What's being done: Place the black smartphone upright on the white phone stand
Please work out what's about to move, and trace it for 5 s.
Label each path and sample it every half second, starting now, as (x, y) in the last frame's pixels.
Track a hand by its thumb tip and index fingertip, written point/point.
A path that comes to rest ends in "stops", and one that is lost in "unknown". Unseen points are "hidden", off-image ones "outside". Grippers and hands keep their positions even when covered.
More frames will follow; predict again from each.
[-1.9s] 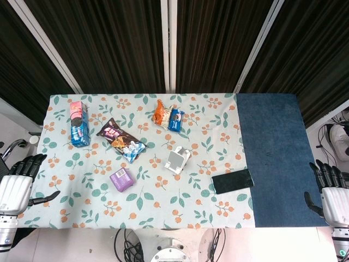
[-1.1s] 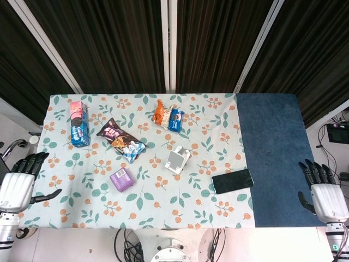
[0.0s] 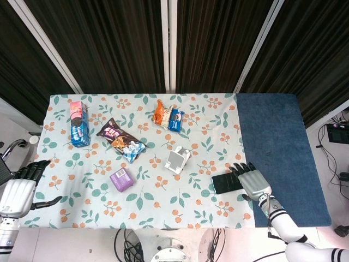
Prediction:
black smartphone: (233, 181) (233, 181) (233, 181) (233, 182) (232, 182) (233, 179) (232, 165) (223, 149) (202, 138) (184, 142) (179, 147)
right robot hand: (243, 195)/(229, 167) (240, 192)/(228, 165) (240, 192)/(229, 167) (240, 191)/(231, 170) (239, 190)/(230, 170) (239, 188)/(231, 168) (240, 174)/(232, 153) (230, 159)/(219, 139) (208, 148)/(190, 132) (195, 146)/(170, 134) (192, 148)/(168, 135)

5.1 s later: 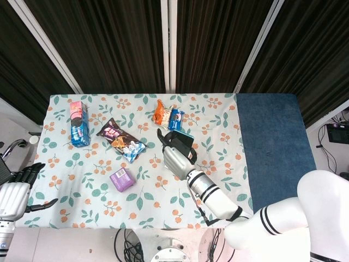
black smartphone: (179, 147) (177, 151) (177, 153) stops
right robot hand: (192, 149)/(168, 135) (189, 151)/(167, 138) (189, 153)/(167, 139) (189, 156)/(168, 141) stops

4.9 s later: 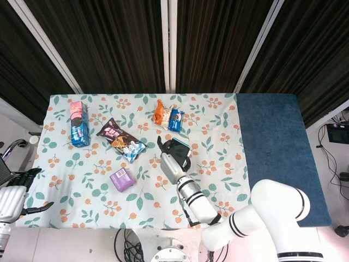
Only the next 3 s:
left robot hand: (53, 202)/(41, 169) (54, 202)/(43, 169) (55, 203)/(43, 170) (55, 203)/(43, 170) (61, 202)/(50, 169) (65, 201)/(55, 167) (67, 200)/(57, 165)
right robot hand: (188, 157)/(168, 141) (189, 157)/(170, 141) (190, 157)/(163, 144) (192, 159)/(159, 144) (239, 162)/(214, 139) (284, 174)/(275, 146) (309, 190)/(316, 158)

